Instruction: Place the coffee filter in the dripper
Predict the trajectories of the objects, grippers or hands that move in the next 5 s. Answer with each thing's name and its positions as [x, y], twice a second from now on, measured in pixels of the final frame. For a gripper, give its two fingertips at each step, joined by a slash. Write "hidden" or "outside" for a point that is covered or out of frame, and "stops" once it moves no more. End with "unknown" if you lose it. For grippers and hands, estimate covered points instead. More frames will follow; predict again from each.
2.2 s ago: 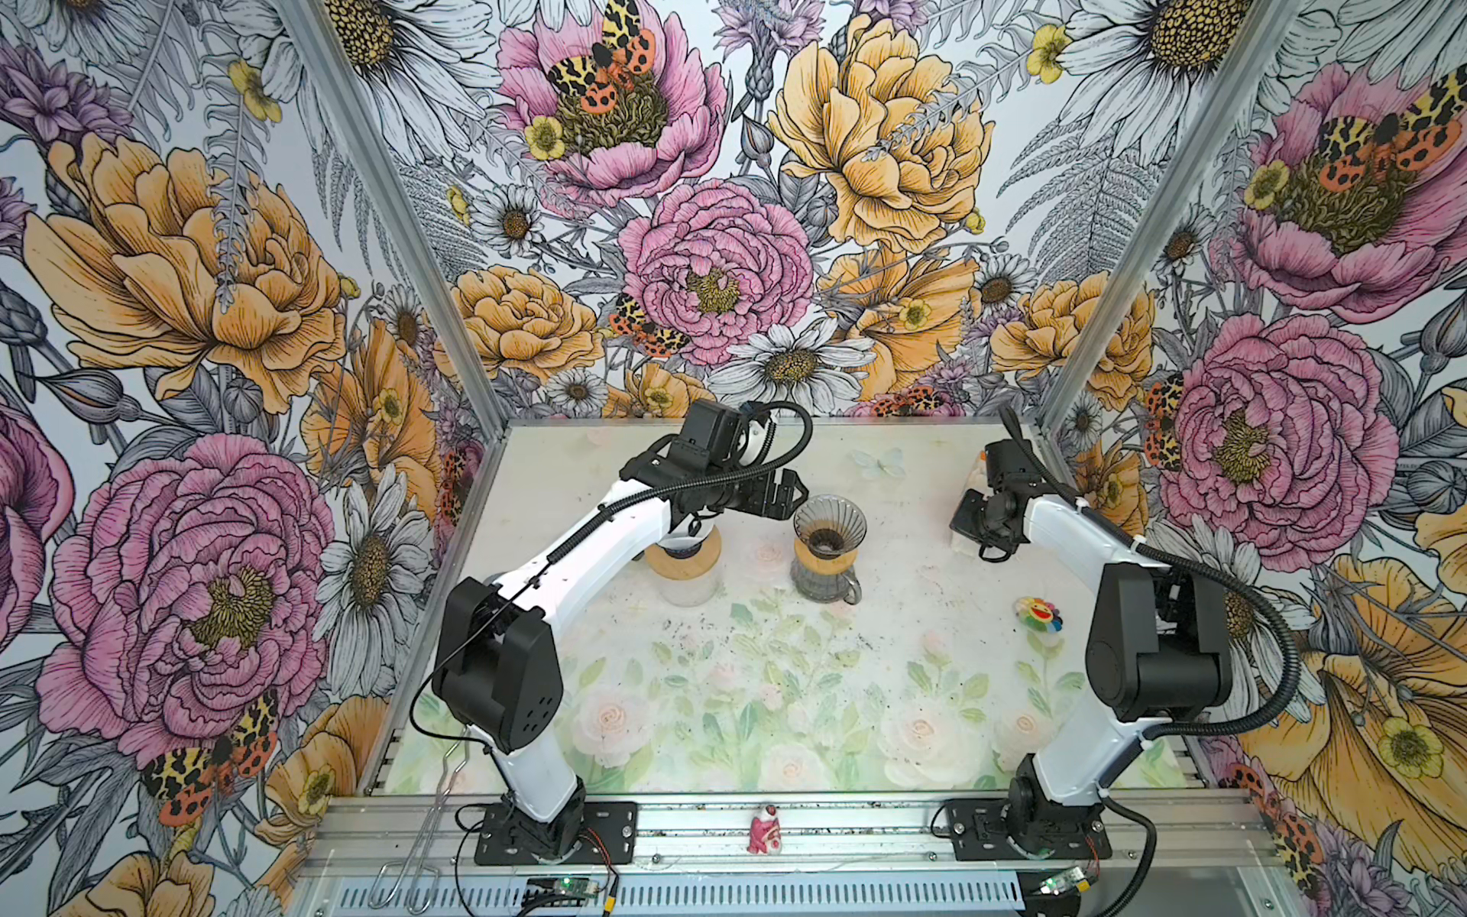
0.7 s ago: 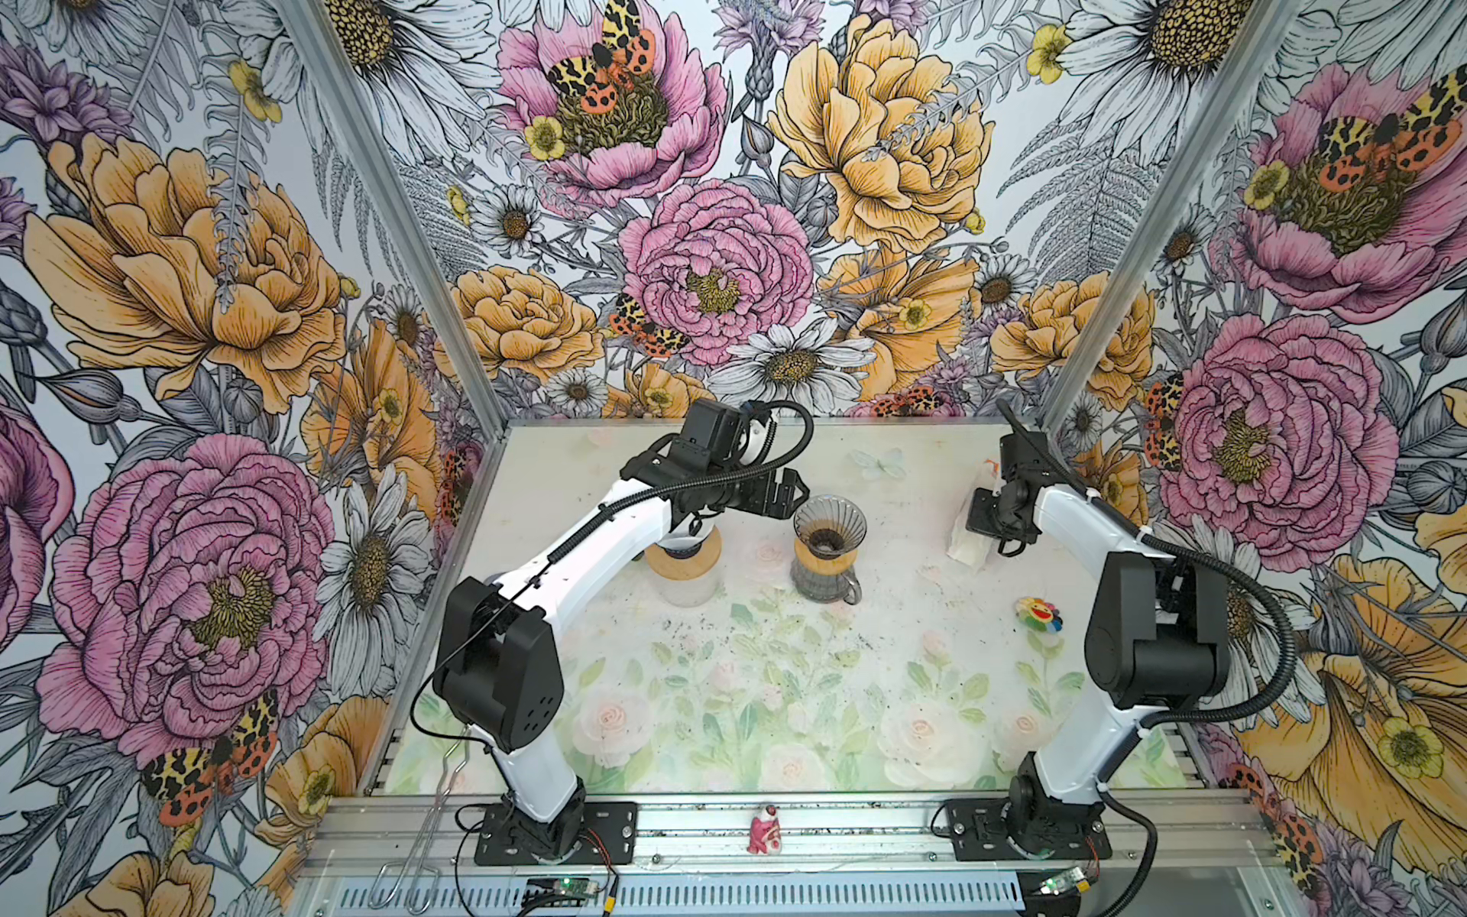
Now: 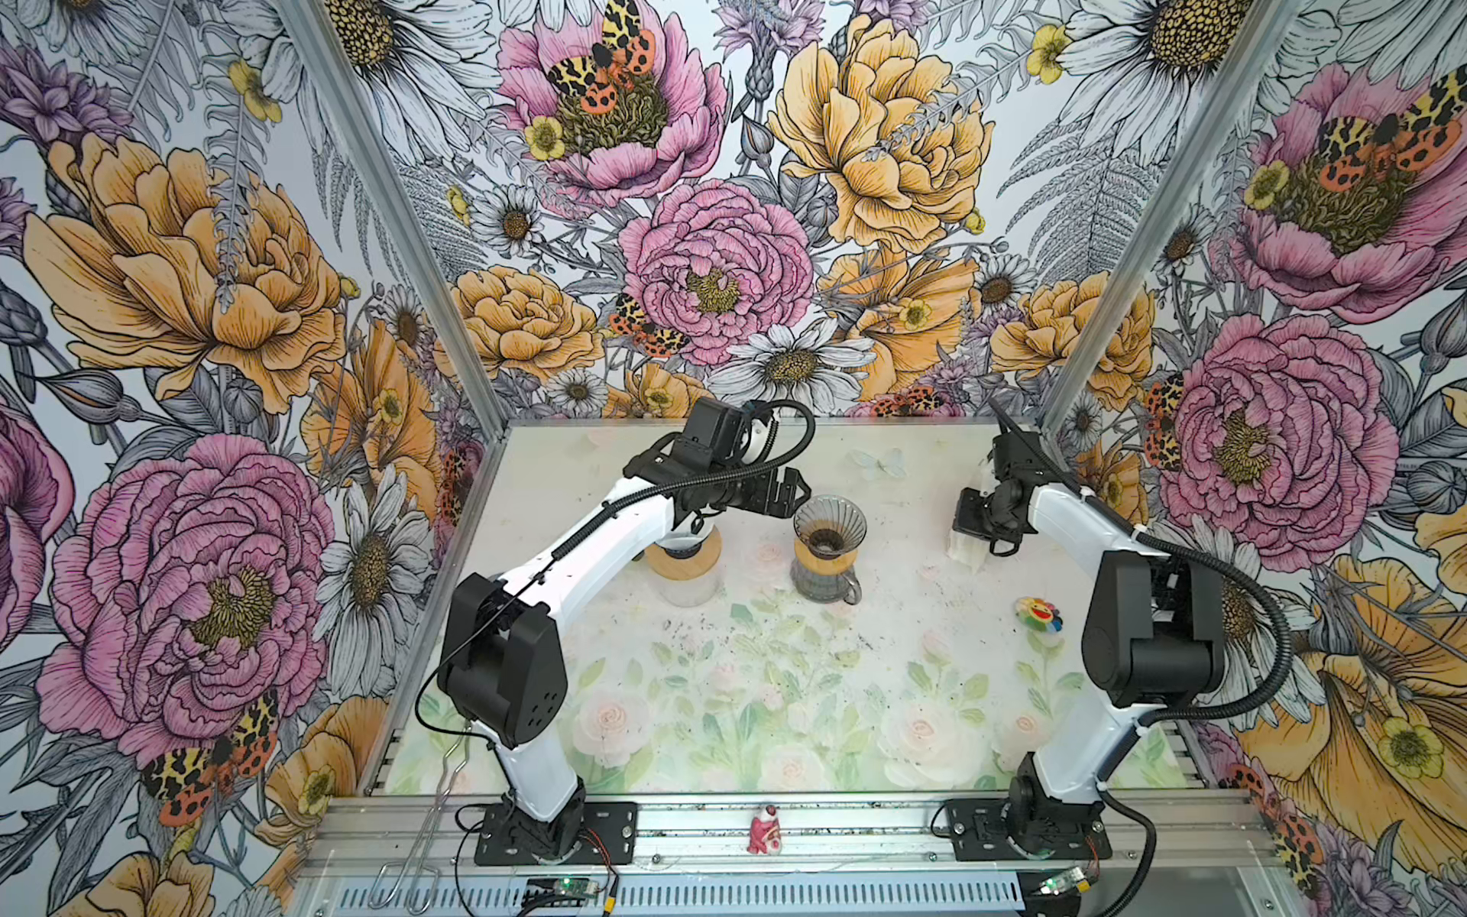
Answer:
robot's right gripper: [967, 526]/[968, 526] [962, 524]/[971, 527] [956, 526]/[966, 530] [949, 530]/[958, 534] [945, 539]/[955, 543] [963, 537]/[972, 540] [966, 548]/[978, 550] stops

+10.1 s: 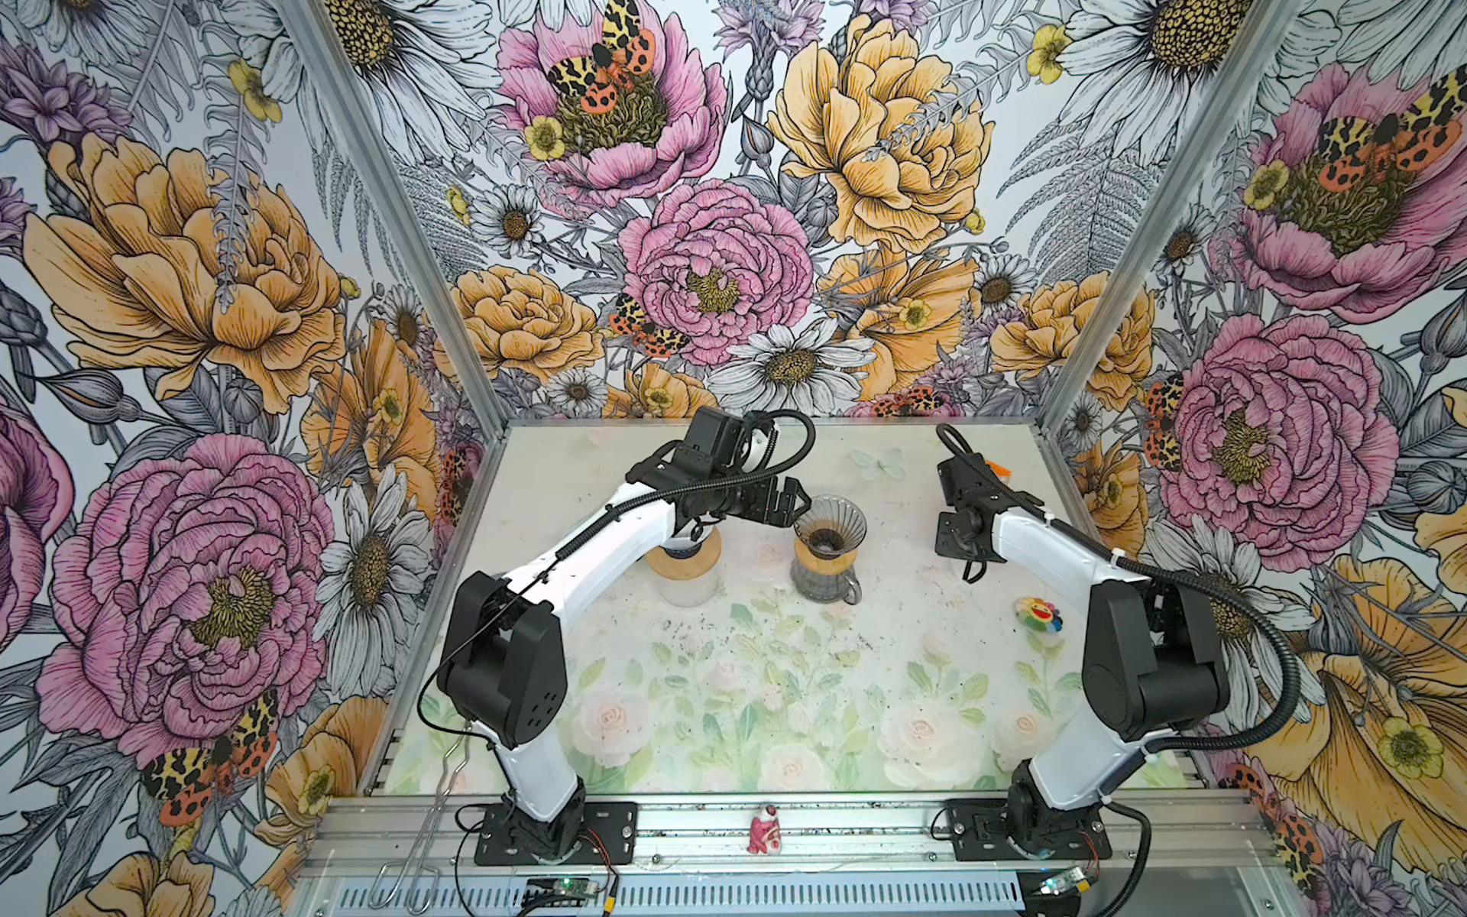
white paper coffee filter: hidden [965, 530] [956, 512] [942, 481] [887, 468] [855, 491] [844, 511] stops
robot's left gripper: [760, 494]/[809, 505] [761, 495]/[809, 505] [762, 496]/[811, 506] [760, 484]/[809, 495] [755, 474]/[805, 486] [766, 461]/[814, 474] [782, 465]/[829, 479] [794, 478]/[840, 493] [799, 477]/[843, 491] [793, 497]/[831, 508] [792, 498]/[827, 508]
robot's right gripper: [969, 544]/[970, 544] [978, 533]/[979, 533] [983, 522]/[984, 523] [945, 492]/[945, 492] [901, 478]/[901, 479] [866, 498]/[867, 499] [858, 517]/[859, 517] stops

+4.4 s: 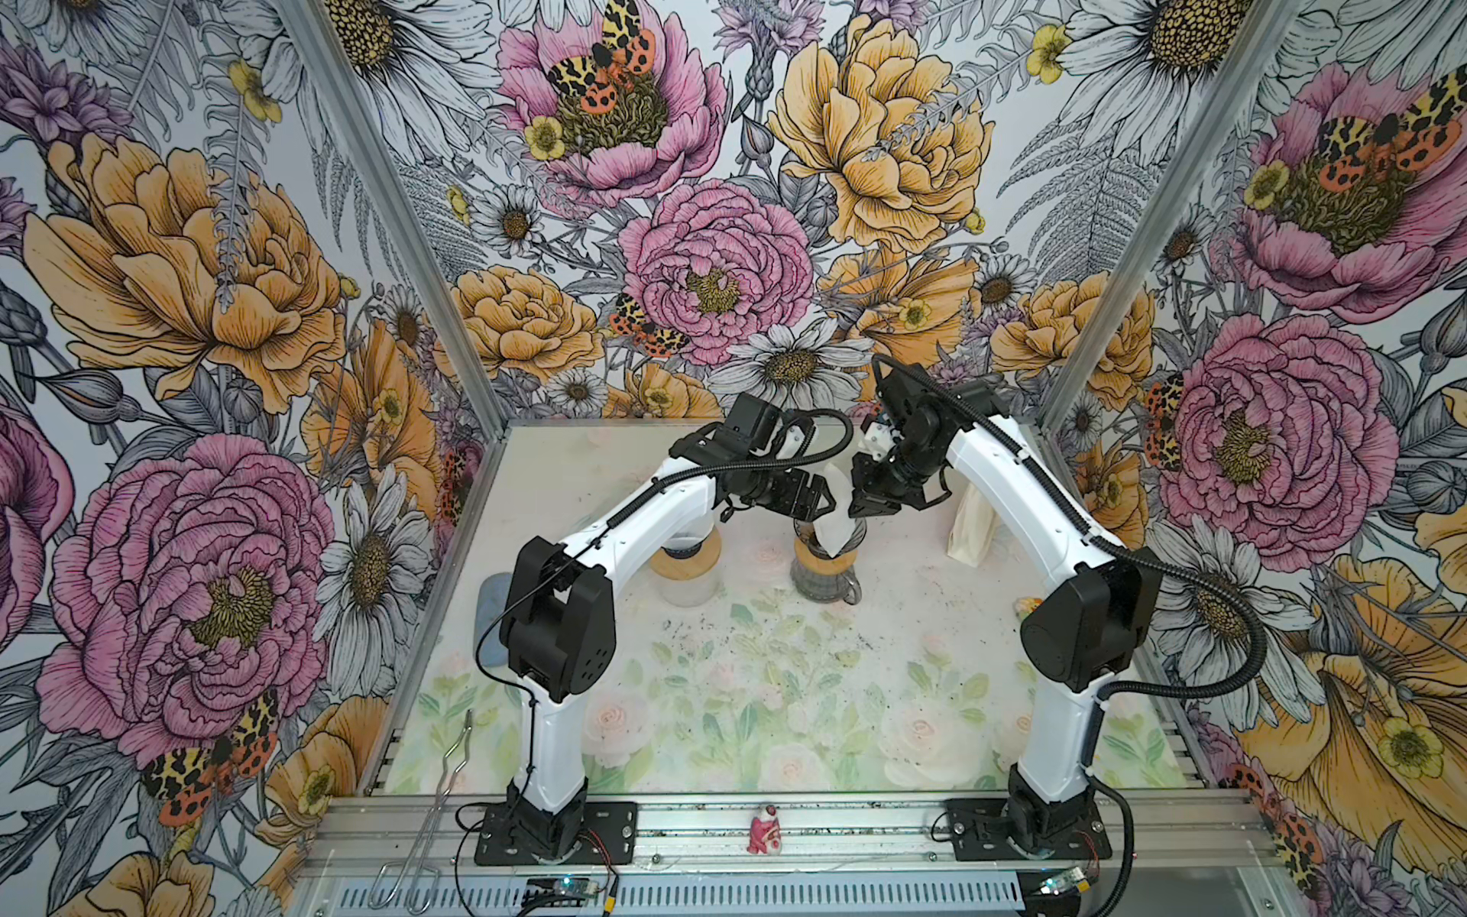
robot's left gripper: [795, 495]/[834, 506] [792, 497]/[828, 508] [783, 503]/[818, 512] [782, 504]/[816, 514] [783, 510]/[815, 518] [782, 509]/[815, 518] [782, 511]/[815, 519] [783, 501]/[818, 511] [778, 489]/[817, 499] [744, 437]/[797, 452] [647, 483]/[713, 495]
robot's right gripper: [852, 514]/[853, 514] [853, 512]/[859, 513] [855, 513]/[868, 513] [856, 521]/[870, 521] [853, 523]/[868, 524] [851, 524]/[867, 524] [849, 524]/[866, 524] [846, 518]/[868, 518] [846, 508]/[872, 509] [867, 470]/[916, 468] [945, 473]/[1012, 480]

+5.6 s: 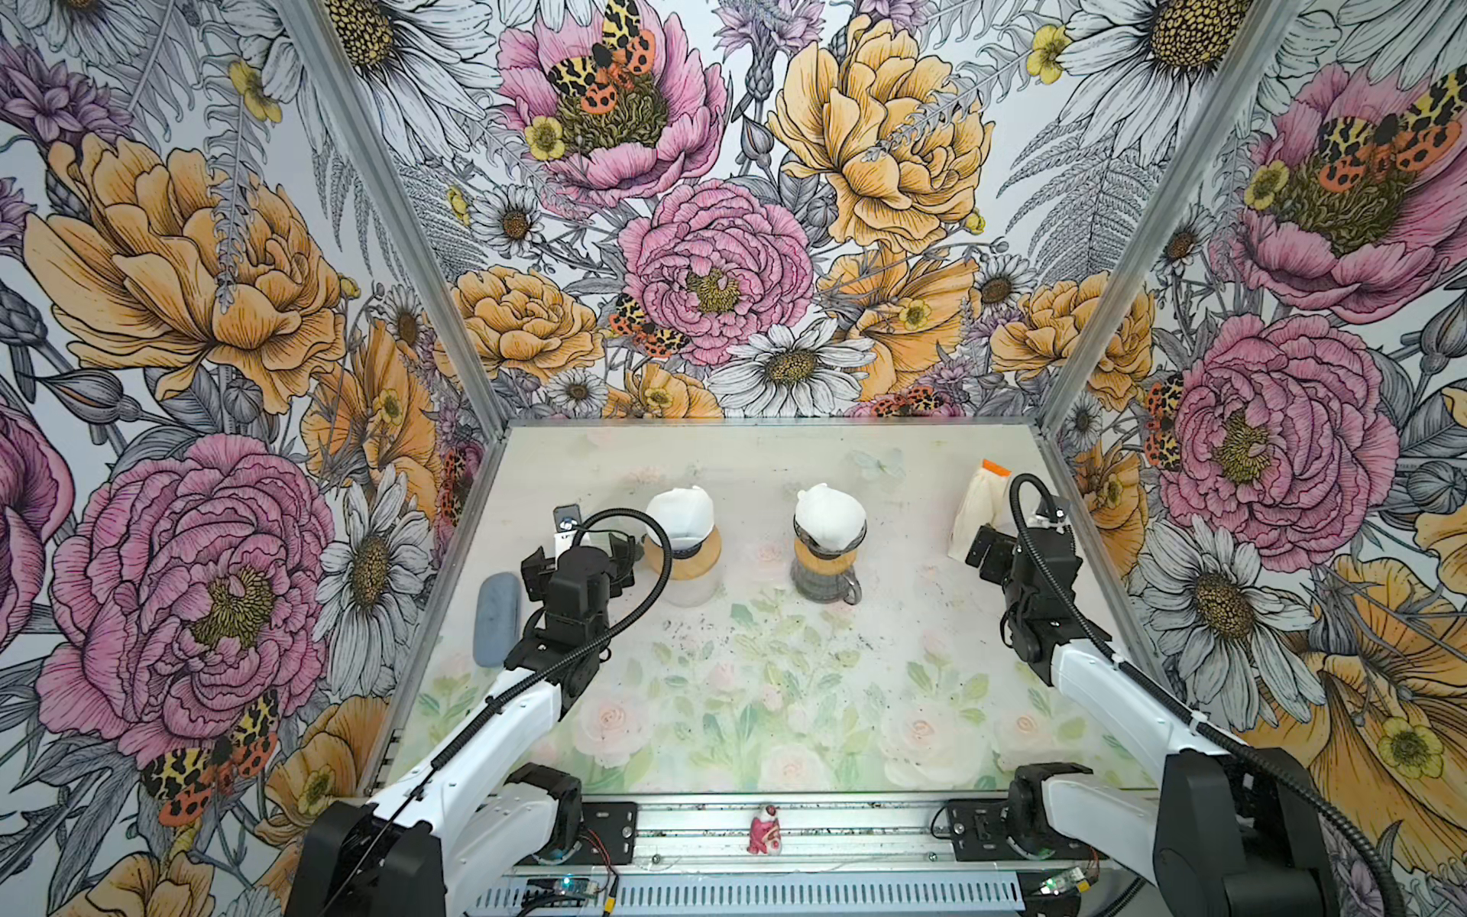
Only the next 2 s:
robot's right gripper: [986, 529]/[1047, 549] [986, 513]/[1048, 530] [971, 536]/[1030, 547] stops

